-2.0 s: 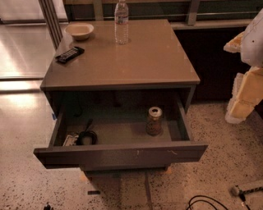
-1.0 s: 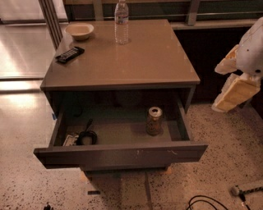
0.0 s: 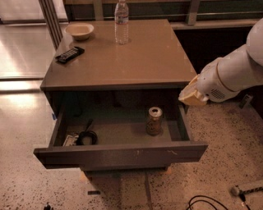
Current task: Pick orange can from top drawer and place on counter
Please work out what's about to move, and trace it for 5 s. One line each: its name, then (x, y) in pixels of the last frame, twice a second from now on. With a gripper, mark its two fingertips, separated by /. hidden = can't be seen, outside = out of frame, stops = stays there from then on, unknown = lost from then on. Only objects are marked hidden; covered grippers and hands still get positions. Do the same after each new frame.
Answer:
robot gripper with yellow fingers: (180, 99)/(182, 94) (174, 105)/(176, 100) (169, 112)/(171, 106) (164, 118)/(167, 109) (159, 127)/(168, 105) (154, 135)/(168, 101) (150, 132)/(166, 102) (148, 130)/(163, 103) (146, 126)/(157, 108) (148, 124)/(156, 109) (146, 122)/(155, 108)

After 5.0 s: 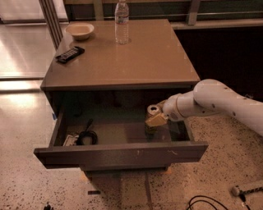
orange can: (153, 119) (150, 96) (148, 75) (146, 71) (144, 59) (143, 51) stops
robot gripper with yellow fingers: (146, 122)/(155, 108) (143, 99)/(150, 85) (140, 78)/(148, 63) (138, 73)/(145, 58) (137, 61)/(144, 47) (136, 52)/(143, 39) (136, 50)/(143, 38) (136, 51)/(143, 39) (135, 51)/(142, 39) (136, 51)/(143, 39) (134, 53)/(146, 36)

